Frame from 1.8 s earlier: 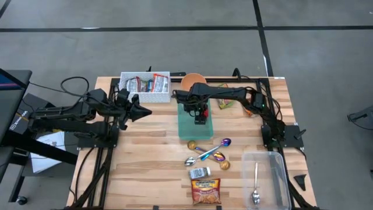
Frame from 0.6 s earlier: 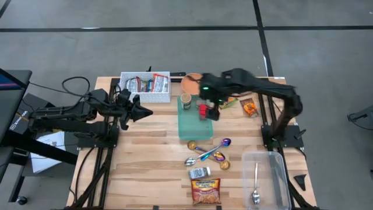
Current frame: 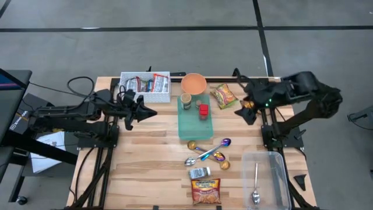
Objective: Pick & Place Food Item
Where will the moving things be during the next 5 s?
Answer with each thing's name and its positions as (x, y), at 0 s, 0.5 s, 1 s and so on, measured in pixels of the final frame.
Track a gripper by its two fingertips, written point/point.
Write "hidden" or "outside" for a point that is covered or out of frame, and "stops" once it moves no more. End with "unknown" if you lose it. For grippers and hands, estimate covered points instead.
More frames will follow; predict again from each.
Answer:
iridescent blue spoon: (216, 149) (216, 149) (216, 149) (216, 149) (216, 149) (217, 149) (218, 150) (221, 151) (220, 138) (242, 162) (262, 180)
robot's left gripper: (157, 113)/(157, 113) (163, 120)/(163, 120) (166, 126)/(166, 126) (166, 125)/(166, 125) (166, 125)/(166, 125) (166, 125)/(166, 125) (166, 125)/(166, 125) (166, 125)/(166, 125) (166, 125)/(166, 125) (165, 127)/(165, 127) (166, 128)/(166, 128)
robot's right gripper: (234, 111)/(243, 99) (234, 133)/(243, 121) (224, 151)/(225, 139) (222, 152)/(220, 141) (222, 154)/(220, 143) (221, 152)/(220, 147) (223, 152)/(222, 151) (226, 150)/(226, 150) (223, 140)/(223, 140) (246, 166)/(246, 165) (262, 187)/(263, 187)

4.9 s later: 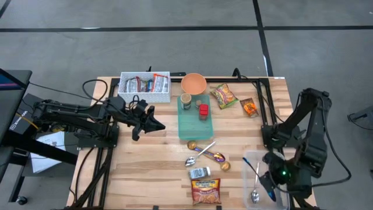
iridescent blue spoon: (261, 180) (269, 181) (270, 176) (265, 173) (263, 174) (261, 178) (263, 184) (266, 184) (260, 181) (251, 181) (249, 182)
robot's right gripper: (262, 183)/(262, 183) (271, 184)/(271, 184) (273, 180)/(273, 180) (269, 177)/(269, 177) (264, 175)/(265, 175) (266, 181)/(266, 181) (263, 183)/(263, 183) (266, 189)/(267, 189) (264, 185)/(267, 183) (256, 197)/(258, 196) (250, 209)/(250, 209)

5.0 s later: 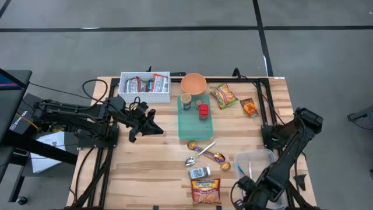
robot's left gripper: (164, 133)/(164, 133) (163, 134)/(163, 134) (163, 134)/(163, 134) (163, 134)/(163, 134) (165, 129)/(165, 129) (166, 125)/(166, 125) (167, 121)/(167, 121) (167, 124)/(166, 131) (167, 129)/(164, 138) stops
robot's right gripper: (250, 209)/(250, 209) (244, 207)/(244, 207) (242, 204)/(242, 204) (249, 187)/(250, 187) (236, 143)/(238, 142) (212, 135)/(214, 133) (207, 154)/(208, 152) (204, 173)/(203, 163) (205, 179)/(204, 167) stops

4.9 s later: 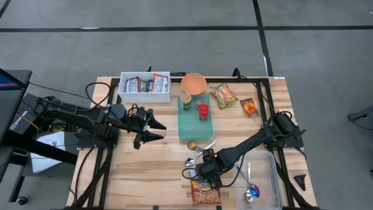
white-capped spice bottle: (199, 173) (200, 172) (202, 171) (202, 171) (201, 170) (201, 166) (199, 150) (193, 133) (188, 132) (187, 130) (187, 129)
robot's left gripper: (167, 130)/(164, 138) (167, 130)/(164, 138) (166, 130)/(164, 139) (166, 130)/(164, 139) (166, 131)/(164, 140) (167, 132)/(164, 141) (170, 141)/(168, 153) (182, 123)/(183, 140) (182, 125)/(183, 142) (182, 127)/(184, 136) (182, 126)/(184, 133)
robot's right gripper: (207, 177)/(205, 166) (207, 174)/(205, 168) (206, 166)/(206, 166) (204, 173)/(202, 163) (205, 174)/(202, 164) (205, 170)/(203, 162) (201, 152)/(200, 144) (191, 140)/(191, 132) (190, 138)/(190, 129) (189, 137)/(189, 128) (185, 133)/(187, 118)

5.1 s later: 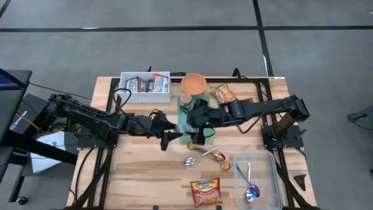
white-capped spice bottle: (187, 128) (184, 121) (181, 117) (179, 117) (178, 118) (179, 117) (186, 114) (191, 111) stops
robot's left gripper: (181, 127)/(183, 133) (177, 121)/(176, 121) (178, 118)/(173, 117) (176, 120)/(171, 119) (175, 121)/(170, 119) (175, 120)/(170, 119) (174, 146)/(164, 148) (153, 131)/(153, 132) (148, 119)/(148, 119) (153, 122)/(153, 122) (154, 124)/(154, 124)
robot's right gripper: (184, 130)/(187, 113) (194, 118)/(198, 100) (189, 124)/(190, 106) (185, 122)/(186, 104) (182, 123)/(183, 108) (182, 121)/(182, 111) (192, 116)/(193, 106) (194, 115)/(196, 108) (191, 118)/(193, 111) (188, 119)/(190, 113) (191, 117)/(193, 111)

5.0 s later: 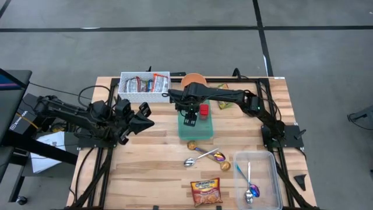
robot's left gripper: (154, 124)/(154, 124) (154, 124)/(154, 124) (154, 124)/(154, 124) (154, 124)/(154, 124) (154, 124)/(154, 124) (155, 124)/(155, 124) (165, 128)/(165, 128) (166, 125)/(166, 125) (166, 118)/(166, 121) (161, 106)/(159, 117) (160, 114)/(161, 126)
robot's right gripper: (191, 117)/(193, 111) (191, 117)/(193, 110) (192, 114)/(193, 108) (192, 114)/(193, 108) (192, 116)/(194, 104) (195, 111)/(199, 99) (197, 108)/(202, 96) (207, 112)/(217, 103) (210, 110)/(220, 101) (220, 101)/(229, 90) (226, 103)/(234, 90)

